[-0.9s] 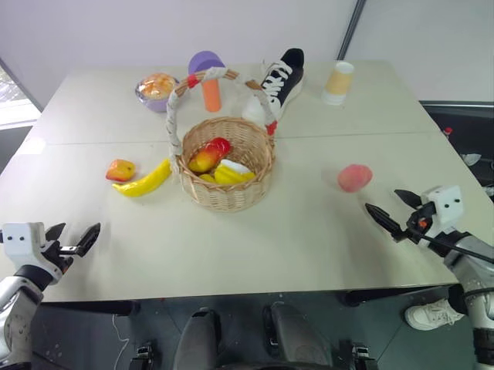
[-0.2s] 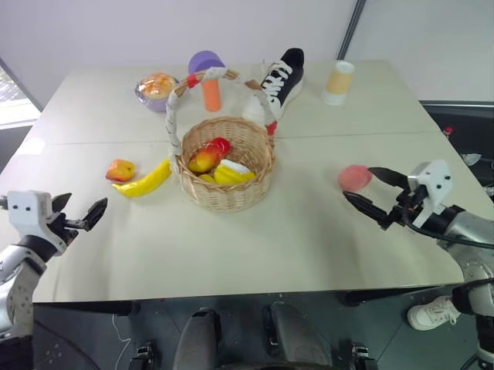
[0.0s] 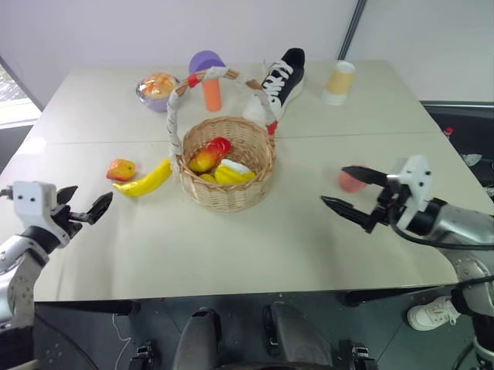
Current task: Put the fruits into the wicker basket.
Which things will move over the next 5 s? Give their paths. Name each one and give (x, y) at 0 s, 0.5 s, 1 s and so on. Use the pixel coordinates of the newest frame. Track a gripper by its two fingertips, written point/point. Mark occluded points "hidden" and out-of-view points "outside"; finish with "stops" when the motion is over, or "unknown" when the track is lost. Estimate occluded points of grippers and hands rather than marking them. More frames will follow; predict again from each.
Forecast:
yellow banana: (145, 182) (151, 180) (152, 180) (129, 190) (169, 181) (221, 163) (227, 158) stops
small red-yellow mango: (120, 170) (126, 168) (127, 167) (121, 170) (131, 166) hidden (126, 168) (126, 168) (160, 157) (202, 143) (231, 146)
pink peach: (354, 178) (362, 178) (364, 178) (359, 176) (366, 179) (363, 179) (362, 179) stops
left gripper: (78, 186)/(113, 192) (133, 167)/(158, 186) (154, 168)/(171, 181) (131, 186)/(143, 194) (167, 173)/(182, 189) (220, 130)/(241, 160) (132, 142)/(162, 159) (120, 156)/(138, 158) (157, 145)/(175, 152) (200, 129)/(222, 147) (227, 131)/(249, 155)
right gripper: (341, 169)/(320, 197) (285, 172)/(272, 212) (269, 172)/(257, 216) (270, 171)/(258, 215) (275, 160)/(263, 202) (281, 155)/(265, 196) (276, 158)/(261, 200) (256, 164)/(245, 209) (253, 164)/(241, 208) (254, 163)/(242, 205) (271, 161)/(257, 199)

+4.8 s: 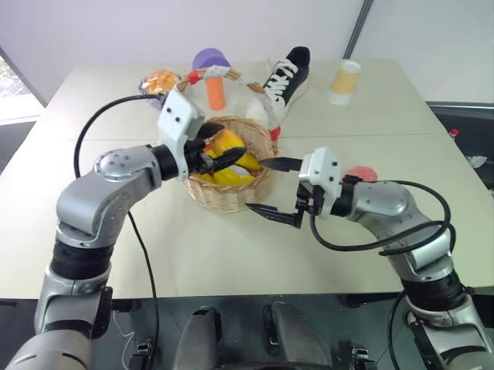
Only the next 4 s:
yellow banana: (226, 158) (225, 158) (223, 159) (222, 159) (222, 159) (217, 159) (215, 152) (302, 127) (369, 117)
small red-yellow mango: (226, 143) (237, 149) (249, 154) (258, 159) (258, 159) (255, 159) (251, 163) (331, 155) (393, 150)
pink peach: (362, 179) (355, 173) (348, 168) (320, 163) (253, 155) (228, 156) (235, 155) (322, 141) (385, 136)
wicker basket: (228, 154) (228, 154) (228, 154) (226, 154) (228, 154) (222, 155) (221, 154) (314, 138) (383, 131)
long red-yellow mango: (217, 153) (217, 153) (217, 153) (217, 153) (217, 153) (212, 153) (209, 154) (298, 137) (365, 126)
small yellow banana bunch: (230, 175) (229, 175) (228, 175) (228, 175) (228, 175) (223, 175) (219, 172) (302, 152) (366, 141)
left gripper: (225, 126)/(247, 149) (230, 138)/(252, 165) (236, 150)/(256, 181) (210, 156)/(231, 187) (181, 158)/(205, 183) (178, 161)/(203, 183) (189, 162)/(213, 184) (213, 164)/(235, 188) (226, 164)/(246, 188)
right gripper: (258, 162)/(245, 203) (290, 159)/(275, 192) (322, 156)/(305, 181) (328, 151)/(308, 175) (258, 131)/(236, 163) (264, 131)/(239, 158) (277, 136)/(260, 146) (356, 137)/(345, 148) (421, 142)/(414, 154)

